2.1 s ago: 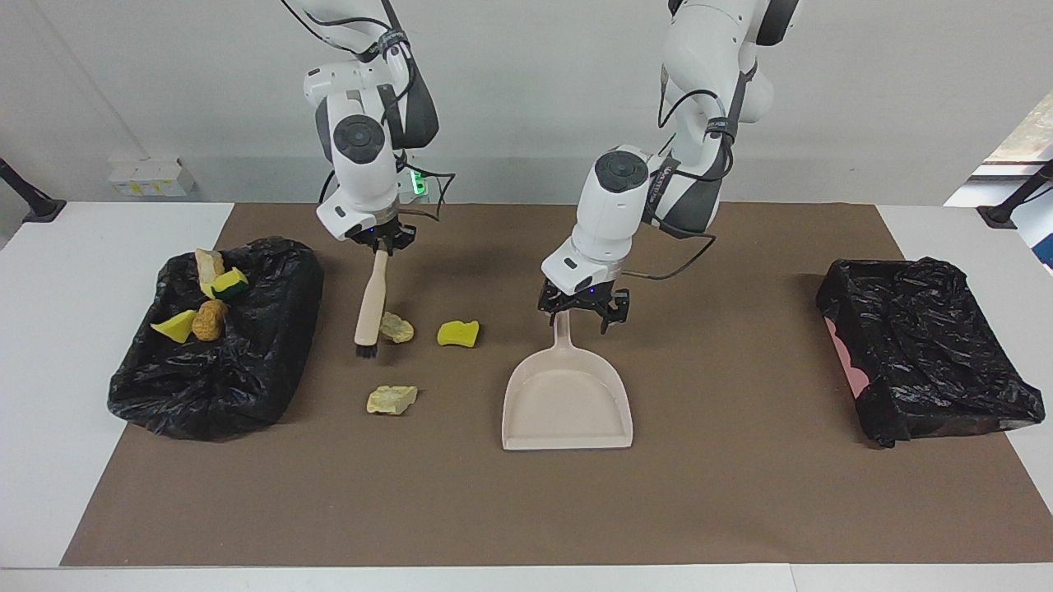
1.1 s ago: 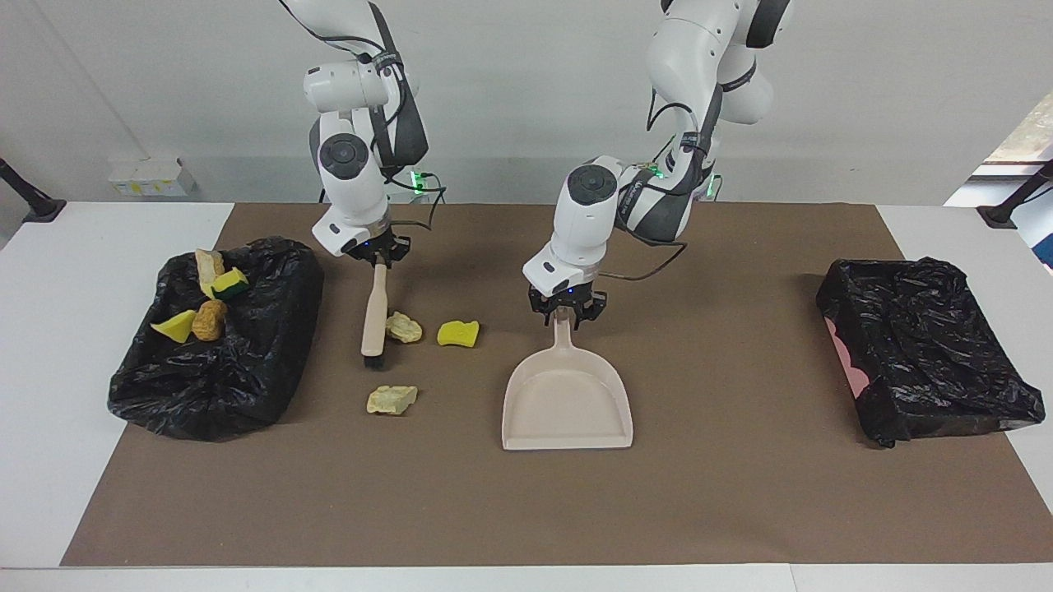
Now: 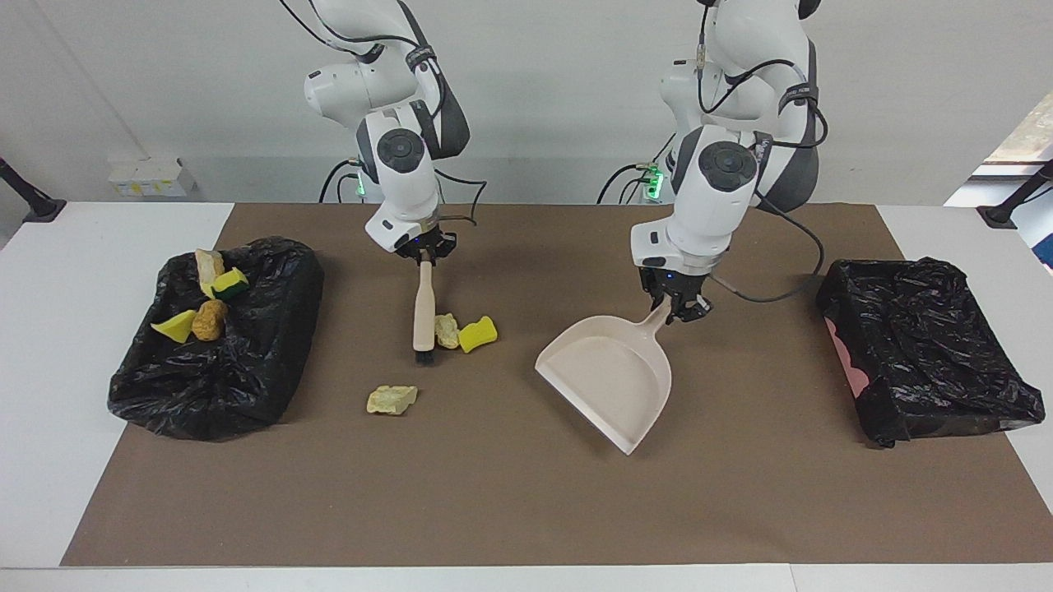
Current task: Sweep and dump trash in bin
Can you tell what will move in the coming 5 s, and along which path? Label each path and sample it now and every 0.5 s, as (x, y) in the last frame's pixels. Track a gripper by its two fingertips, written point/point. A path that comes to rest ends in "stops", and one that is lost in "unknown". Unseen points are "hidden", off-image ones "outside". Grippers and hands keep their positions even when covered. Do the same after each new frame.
beige hand brush: (424, 306) (442, 303) (487, 305) (557, 298) (529, 317) (451, 350) (367, 376) (408, 370) (486, 354) (565, 331) (575, 327)
beige dustpan: (610, 375) (622, 361) (621, 340) (621, 333) (623, 333) (625, 336) (626, 356) (627, 362) (627, 362) (630, 359) (637, 359)
yellow sponge piece: (477, 334) (488, 334) (533, 328) (593, 317) (619, 311) (625, 311) (625, 331) (625, 335) (625, 335) (649, 355) (662, 369)
golden bread piece: (446, 331) (461, 330) (508, 329) (575, 325) (597, 325) (596, 329) (596, 350) (596, 357) (596, 357) (620, 353) (635, 353)
pale yellow food scrap: (392, 400) (392, 400) (392, 400) (392, 400) (392, 400) (392, 400) (392, 400) (441, 384) (514, 361) (592, 336) (608, 332)
robot's left gripper: (656, 311)/(669, 321) (683, 314)/(692, 327) (682, 305)/(688, 318) (683, 299)/(689, 312) (683, 299)/(689, 312) (686, 301)/(693, 314) (686, 318)/(695, 330) (686, 320)/(695, 332) (686, 320)/(695, 331) (687, 318)/(696, 330) (697, 319)/(706, 331)
robot's right gripper: (422, 264)/(433, 264) (436, 260)/(447, 260) (472, 262)/(483, 261) (549, 255)/(561, 254) (539, 265)/(551, 264) (444, 297)/(457, 297) (359, 319)/(372, 320) (392, 322)/(405, 322) (470, 307)/(481, 304) (549, 285)/(560, 282) (564, 280)/(575, 277)

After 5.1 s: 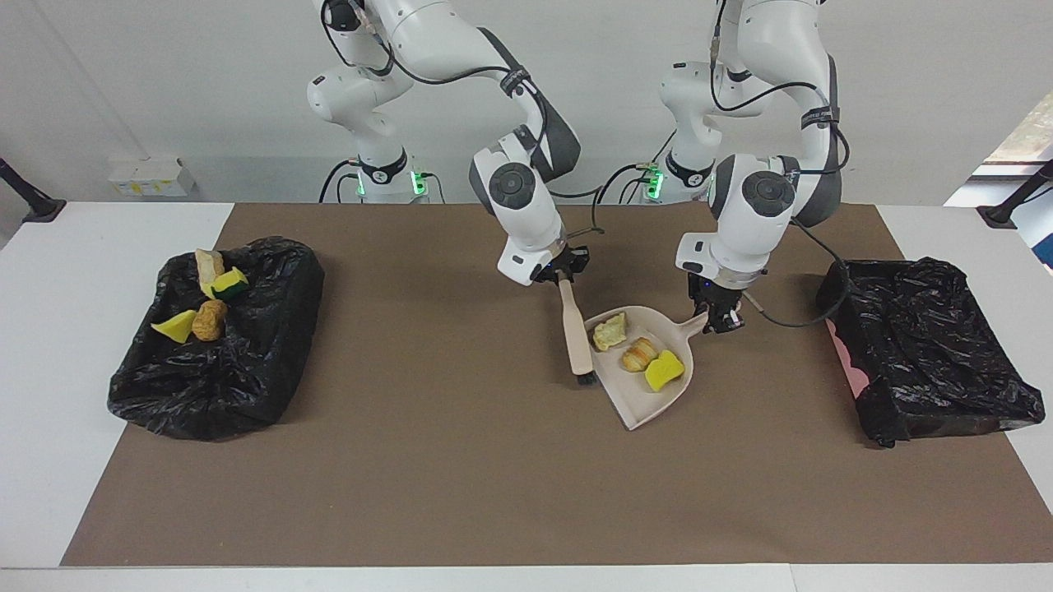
beige hand brush: (574, 327) (540, 334) (548, 298) (552, 266) (546, 262) stops
beige dustpan: (638, 359) (658, 359) (715, 352) (845, 324) (955, 308) (1003, 298) (1008, 290) (972, 295) (840, 346) (712, 396) (621, 422)
yellow sponge piece: (663, 370) (683, 371) (743, 365) (876, 334) (983, 315) (1005, 311) (972, 316) (951, 319) hidden (954, 316) (954, 316)
golden bread piece: (637, 354) (658, 354) (715, 347) (839, 318) (938, 304) (950, 308) (911, 322) (910, 322) hidden (910, 322) (910, 322)
pale yellow food scrap: (609, 332) (629, 331) (682, 322) (797, 296) (897, 285) (914, 288) (872, 301) (872, 301) hidden (872, 301) (872, 301)
robot's left gripper: (698, 319)/(707, 331) (714, 322)/(722, 334) (774, 319)/(784, 331) (913, 275)/(928, 287) (1047, 241)/outside outside outside outside (889, 276)/(908, 287) (715, 320)/(733, 326) (602, 346)/(619, 348)
robot's right gripper: (557, 284)/(568, 282) (521, 295)/(532, 294) (539, 251)/(550, 251) (542, 229)/(553, 228) (526, 225)/(553, 225) (478, 237)/(524, 234) (390, 259)/(442, 251) (274, 266)/(332, 262) (238, 242)/(299, 240) (244, 237)/(304, 238) (251, 238)/(310, 238)

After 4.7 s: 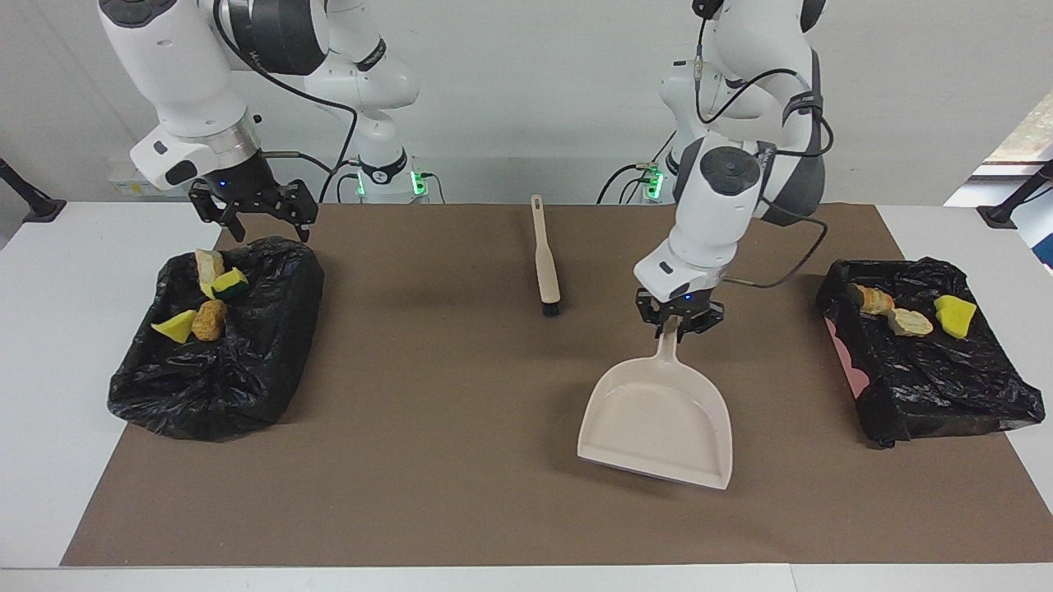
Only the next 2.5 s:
beige dustpan: (658, 416) (588, 426) (571, 429) stops
robot's left gripper: (649, 337)/(667, 341) (575, 352)/(592, 353) (554, 360)/(581, 360) (612, 351)/(663, 353) (740, 269)/(798, 275) (814, 206)/(875, 214)

